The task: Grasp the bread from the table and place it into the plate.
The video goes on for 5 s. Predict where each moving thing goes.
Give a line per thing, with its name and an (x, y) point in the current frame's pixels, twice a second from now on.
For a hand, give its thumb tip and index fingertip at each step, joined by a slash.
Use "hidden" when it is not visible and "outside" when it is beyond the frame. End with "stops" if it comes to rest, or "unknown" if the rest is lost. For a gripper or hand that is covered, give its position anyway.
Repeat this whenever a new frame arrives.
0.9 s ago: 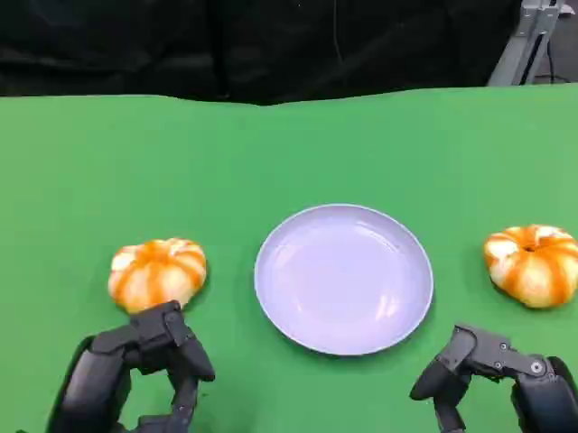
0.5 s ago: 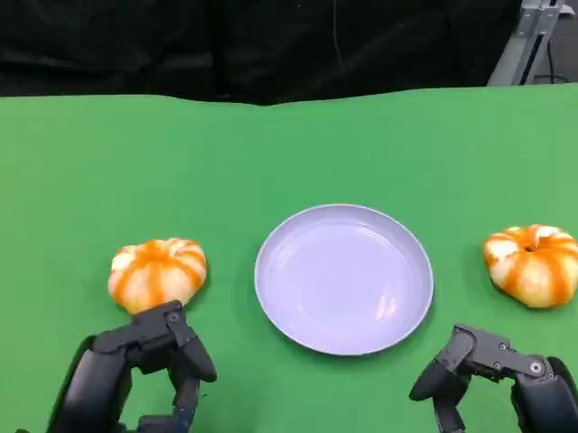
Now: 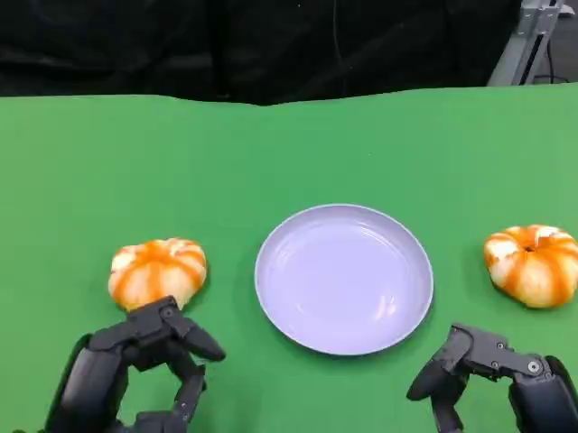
orange striped round bread: (157, 278) (157, 278) (163, 271) (170, 263) (176, 256) (241, 242) (306, 228) (346, 217) (371, 210) (369, 216) (356, 244)
left robot hand: (174, 355)/(221, 357) (185, 364)/(191, 253) (179, 339)/(188, 246) (172, 315)/(185, 239) (166, 290)/(182, 232) (226, 280)/(248, 216) (286, 269)/(314, 199) (317, 267)/(350, 195) (330, 271)/(365, 197) (322, 262)/(355, 189) (309, 266)/(339, 195)

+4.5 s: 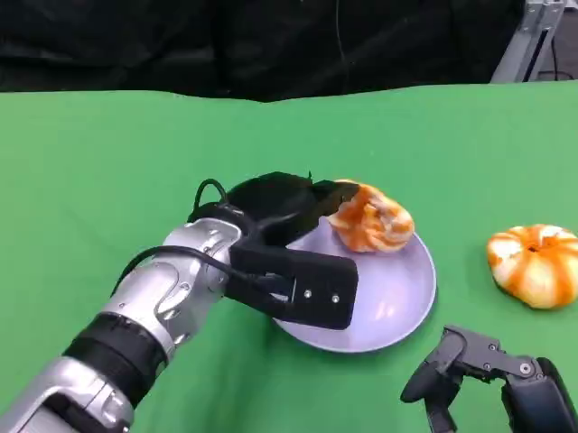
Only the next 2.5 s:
orange striped round bread: (369, 216) (356, 244) (342, 272) (334, 289) stops
left robot hand: (322, 262)/(355, 189) (309, 266)/(339, 195) (295, 269)/(323, 202) (275, 268)/(303, 206) (218, 319)/(247, 302) (183, 350)/(213, 359)

